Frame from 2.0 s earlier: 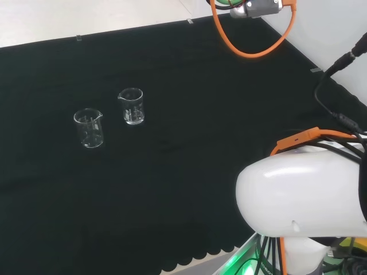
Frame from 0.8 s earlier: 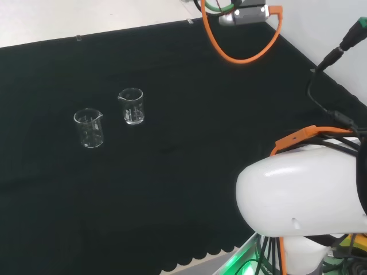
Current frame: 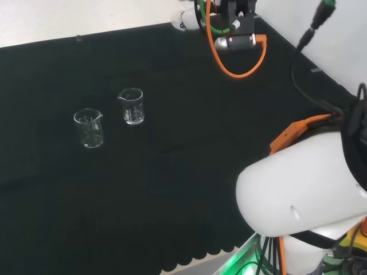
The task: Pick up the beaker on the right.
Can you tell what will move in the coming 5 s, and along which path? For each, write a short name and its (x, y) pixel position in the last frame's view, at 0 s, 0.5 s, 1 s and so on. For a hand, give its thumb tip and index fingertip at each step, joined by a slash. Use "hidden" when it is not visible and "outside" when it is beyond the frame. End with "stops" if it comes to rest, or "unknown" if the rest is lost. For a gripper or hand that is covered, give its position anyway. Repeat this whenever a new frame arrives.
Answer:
white and black robot hand: (173, 22)/(179, 1) (171, 42)/(175, 22) (166, 58)/(170, 32) (159, 75)/(160, 47) (149, 85)/(146, 58) (141, 96)/(137, 68) (139, 102)/(133, 75) (136, 105)/(131, 78) (135, 107)/(130, 81) (133, 108)/(129, 82) (130, 109)/(126, 84)

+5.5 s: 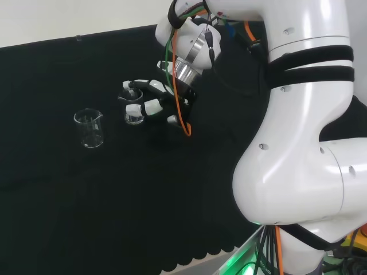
clear glass beaker with liquid: (132, 107) (132, 107) (132, 107) (132, 107) (131, 107) (131, 108) (127, 105) (127, 98) (128, 94) stops
white and black robot hand: (127, 109)/(124, 85) (127, 109)/(123, 86) (127, 109)/(123, 87) (127, 109)/(123, 87) (123, 111)/(120, 88) (124, 111)/(123, 97) (120, 108)/(121, 94) (120, 100)/(119, 86) (122, 96)/(120, 82) stops

